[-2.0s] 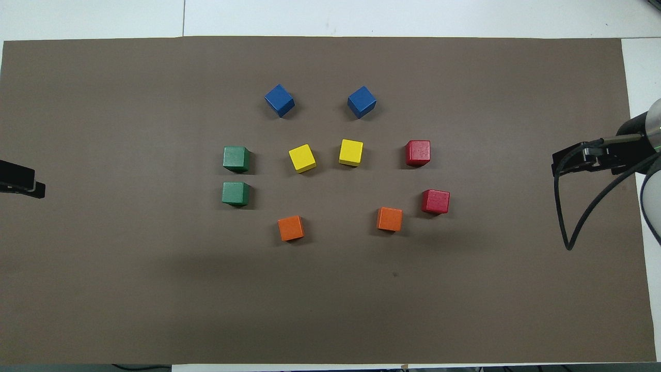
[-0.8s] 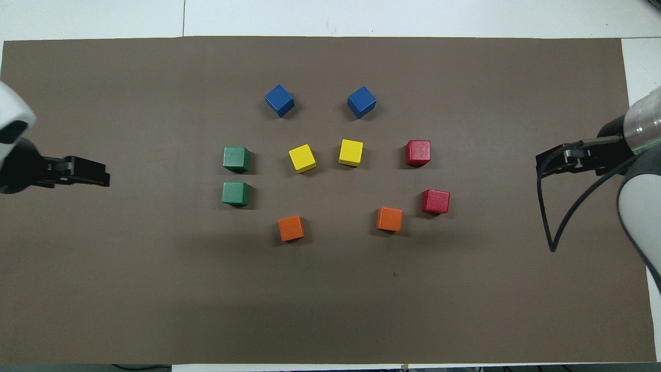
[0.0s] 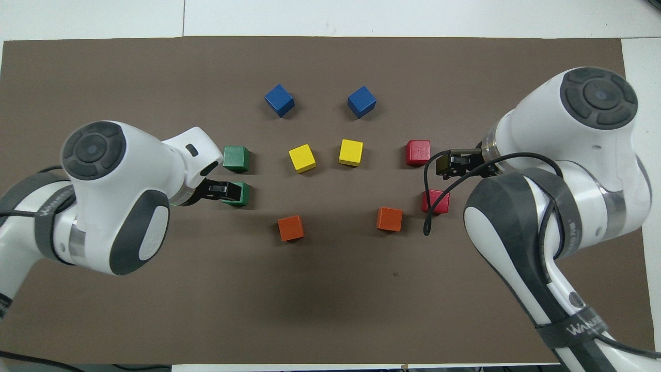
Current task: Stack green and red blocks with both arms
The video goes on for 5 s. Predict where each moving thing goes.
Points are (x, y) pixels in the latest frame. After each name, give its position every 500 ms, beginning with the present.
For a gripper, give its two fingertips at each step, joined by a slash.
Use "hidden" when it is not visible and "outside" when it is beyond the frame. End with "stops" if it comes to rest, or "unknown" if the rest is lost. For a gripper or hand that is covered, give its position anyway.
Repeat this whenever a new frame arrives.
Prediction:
green block: (236, 194) (236, 194) (236, 194) (236, 194) (236, 194) (239, 196) (228, 191) (147, 184) (76, 203) (73, 222) (80, 227)
red block: (436, 202) (436, 202) (436, 202) (436, 202) (436, 202) (446, 195) (502, 161) (510, 156) (504, 156) stops
robot's left gripper: (229, 193)/(188, 190) (243, 194)/(205, 191) (251, 193)/(214, 190) (256, 193)/(221, 190) (256, 193)/(221, 189) (250, 194)/(230, 192) (243, 188)/(222, 186) (166, 180)/(141, 181) (80, 205)/(57, 206) (86, 222)/(65, 223) (92, 226)/(71, 227)
robot's right gripper: (494, 176)/(448, 173) (477, 184)/(435, 181) (469, 194)/(429, 192) (460, 200)/(422, 198) (456, 201)/(420, 199) (447, 198)/(426, 196) (518, 156)/(496, 157) (519, 152)/(498, 153) (514, 153)/(494, 155) (533, 143)/(496, 147) (511, 120)/(466, 124)

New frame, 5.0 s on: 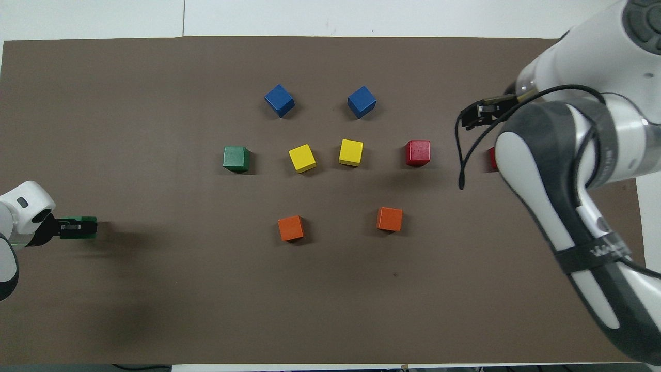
green block: (237, 159) (237, 159) (237, 159) (237, 159) (237, 159) (237, 159) (237, 159) (239, 160) (241, 160) (235, 157) (140, 164)
red block: (417, 153) hidden (417, 153) (417, 153) (420, 153) (463, 148) (508, 146) (521, 149) stops
robot's left gripper: (92, 226)/(71, 227) (95, 229)/(75, 230) (94, 227)/(70, 227) (78, 193)/(36, 188) (167, 162)/(125, 158) (227, 153)/(188, 149) (253, 159)/(217, 154) (257, 161)/(222, 157) (255, 166)/(229, 162) (247, 163)/(226, 161) (166, 165)/(141, 165)
robot's right gripper: (516, 120)/(470, 124) (433, 129)/(392, 130) (442, 132)/(404, 132) (439, 146)/(403, 146) (430, 153)/(408, 153) (464, 148)/(442, 149) (529, 142)/(506, 144) (530, 144)/(507, 146) (530, 145)/(508, 148) (526, 147)/(504, 150) (525, 151)/(504, 153)

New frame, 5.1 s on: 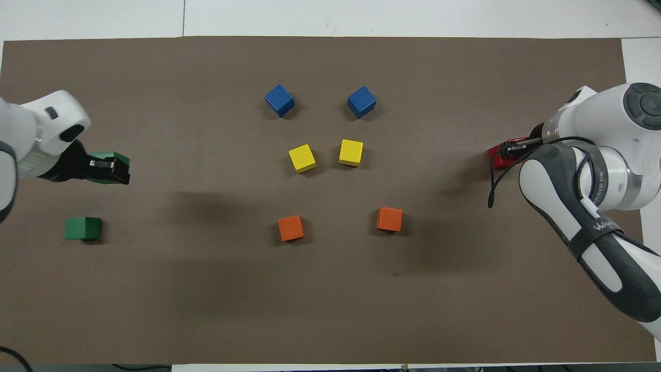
green block: (107, 167) (82, 196) (57, 223) (60, 223) (64, 223) stops
robot's left gripper: (127, 177)/(102, 176) (52, 224)/(28, 225) (71, 230)/(48, 230) (76, 230)/(53, 230) (79, 229)/(56, 230) (81, 228)/(58, 229) (87, 229)/(48, 230) (44, 214)/outside (16, 201)/outside (34, 196)/outside (38, 187)/outside
robot's right gripper: (526, 151)/(504, 153) (529, 150)/(503, 154) (552, 135)/(511, 140) (619, 140)/(565, 148) (644, 170)/(585, 178) (648, 172)/(589, 180) (655, 173)/(596, 178) stops

